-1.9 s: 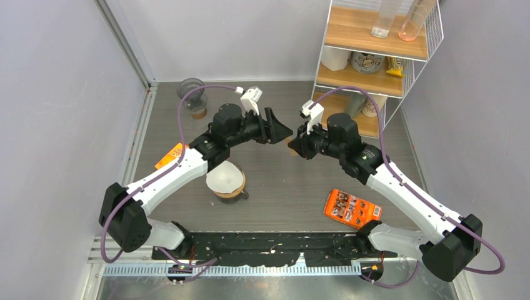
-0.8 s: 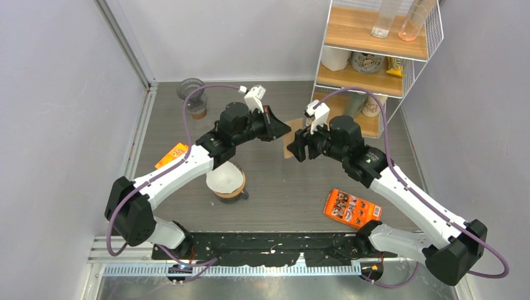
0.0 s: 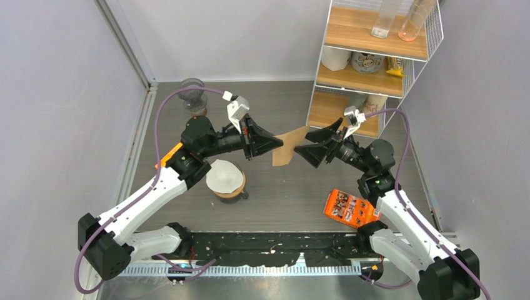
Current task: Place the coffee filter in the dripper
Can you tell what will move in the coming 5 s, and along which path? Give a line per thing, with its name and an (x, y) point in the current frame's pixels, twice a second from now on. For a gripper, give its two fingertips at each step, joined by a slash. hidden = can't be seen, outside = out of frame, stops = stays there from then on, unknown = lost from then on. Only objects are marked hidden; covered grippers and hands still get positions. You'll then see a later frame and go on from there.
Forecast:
brown paper coffee filter: (288, 145) (292, 149) (290, 152) (290, 151) (288, 159) (286, 161) (284, 155) (281, 147) stops
robot's left gripper: (282, 140)/(283, 141) (284, 143)/(284, 143) (282, 140)/(282, 140) (279, 142)/(283, 164) (283, 146)/(285, 168) (283, 162)/(283, 162) (279, 154)/(280, 154) (276, 150)/(276, 150) stops
robot's right gripper: (295, 147)/(304, 134) (297, 151)/(297, 140) (297, 149)/(297, 148) (297, 145)/(297, 144) (289, 160)/(290, 159) (288, 156)/(288, 156) (302, 156)/(321, 144) (299, 160)/(316, 149) (294, 158)/(309, 148) stops

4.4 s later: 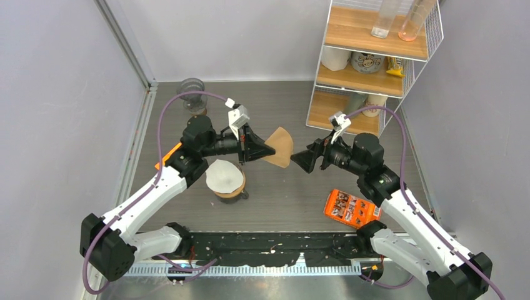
brown paper coffee filter: (278, 148) (278, 148) (279, 149) (280, 149) (281, 150) (282, 153) (282, 156) (284, 159) (283, 155) (286, 144) (298, 132)
robot's left gripper: (275, 150)/(275, 150) (275, 152)/(275, 152) (276, 152)/(276, 152) (276, 152)/(276, 152) (276, 153)/(277, 153) (277, 154)/(277, 154) (278, 157)/(278, 158) (280, 158)/(280, 158) (280, 158)/(280, 158) (279, 142)/(282, 155) (270, 124)/(288, 137)
robot's right gripper: (292, 156)/(307, 146) (292, 156)/(308, 146) (289, 159)/(301, 146) (295, 157)/(310, 146) (294, 158)/(310, 146) (291, 161)/(304, 147) (286, 159)/(297, 144) (282, 163)/(286, 151) (283, 159)/(284, 158) (287, 151)/(288, 151) (303, 139)/(304, 139)

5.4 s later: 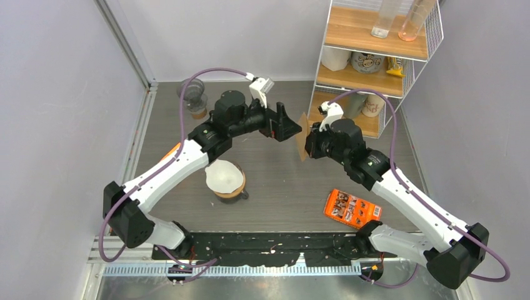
brown paper coffee filter: (303, 137) (305, 136) (304, 136) (304, 137) (304, 135) (302, 134) (304, 136) (305, 137) (299, 138) (282, 123) (234, 97)
robot's left gripper: (285, 119)/(302, 128) (288, 123)/(308, 130) (280, 123)/(303, 129) (281, 122)/(304, 129) (289, 126)/(304, 130) (289, 126)/(294, 128) (291, 129)/(295, 131) (291, 131)/(292, 131) (290, 129)/(290, 129) (281, 114)/(281, 114) (222, 86)/(222, 86)
robot's right gripper: (302, 142)/(303, 142) (302, 142)/(302, 141) (302, 141)/(303, 141) (303, 141)/(304, 140) (305, 138)/(305, 138) (311, 134)/(312, 134) (320, 133)/(320, 133) (318, 134)/(319, 134) (308, 137)/(315, 136) (305, 136)/(330, 133) (311, 135)/(337, 133)

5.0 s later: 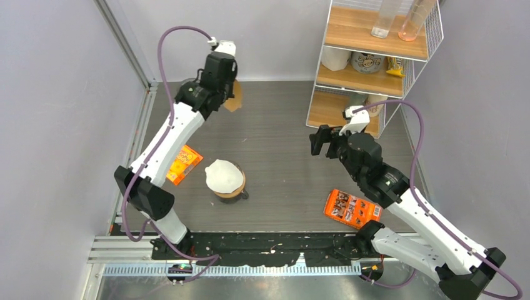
brown paper coffee filter: (232, 96) (194, 93) (190, 90) stops
robot's left gripper: (223, 86)/(223, 86) (182, 84)/(183, 84) (183, 87)/(183, 87) (185, 86)/(185, 86) (181, 87)/(183, 87) (179, 88)/(185, 88) (170, 85)/(186, 82) (172, 76)/(184, 73) (184, 82)/(190, 80) (187, 85)/(193, 83) (188, 89)/(195, 86)

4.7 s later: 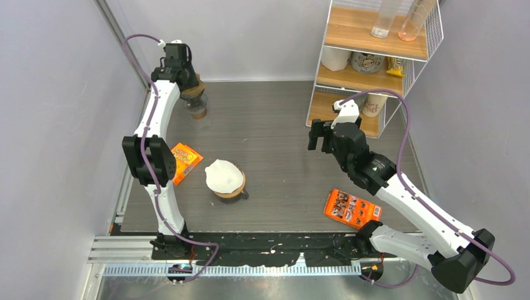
robot's left gripper: (187, 85)/(194, 83) (189, 92)/(196, 89) (186, 91)/(198, 88) (186, 92)/(199, 89) (187, 91)/(199, 89) (190, 92)/(199, 91) (191, 92)/(199, 91) (191, 91)/(200, 89) (188, 81)/(198, 79) (172, 96)/(199, 91) (166, 153)/(189, 140)
robot's right gripper: (311, 133)/(337, 131) (311, 133)/(337, 131) (311, 133)/(337, 132) (310, 134)/(337, 132) (310, 134)/(337, 132) (310, 134)/(336, 133) (309, 135)/(336, 133) (309, 135)/(335, 133) (309, 135)/(335, 133) (329, 131)/(355, 134) (355, 149)/(377, 161)

